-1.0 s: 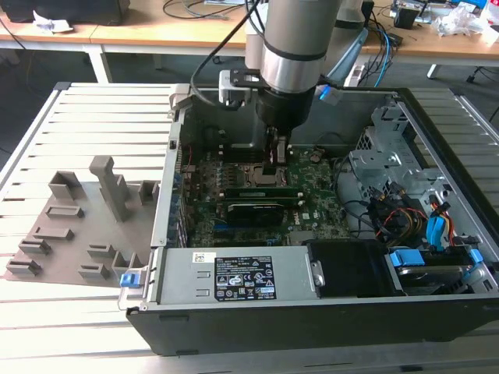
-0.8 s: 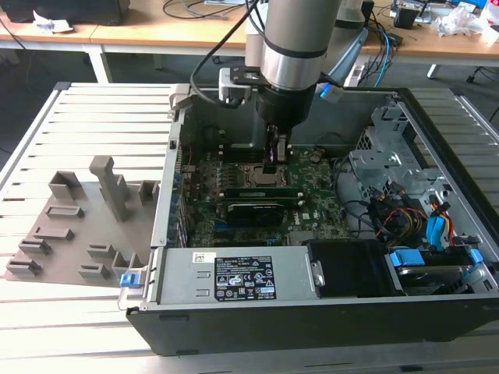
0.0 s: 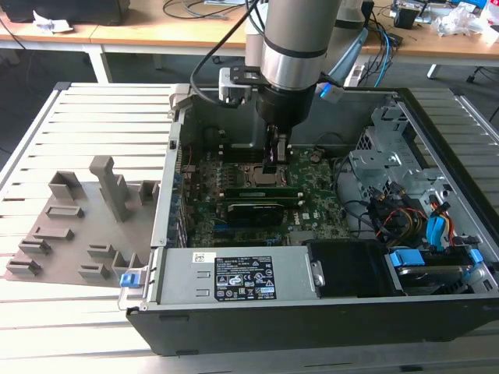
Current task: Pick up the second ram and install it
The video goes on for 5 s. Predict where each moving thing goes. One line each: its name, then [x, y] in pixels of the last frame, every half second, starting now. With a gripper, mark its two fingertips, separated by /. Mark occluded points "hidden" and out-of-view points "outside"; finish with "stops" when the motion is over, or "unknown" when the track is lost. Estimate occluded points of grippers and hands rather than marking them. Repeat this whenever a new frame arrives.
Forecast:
robot gripper: [269, 173]/[271, 168] [279, 178]/[281, 173] [289, 183]/[291, 178] [294, 187]/[296, 182] [282, 188]/[283, 182] [269, 188]/[270, 183] [256, 189]/[257, 183] [246, 190]/[246, 184] [246, 191]/[246, 186] [252, 191]/[253, 185] [258, 187]/[260, 182]

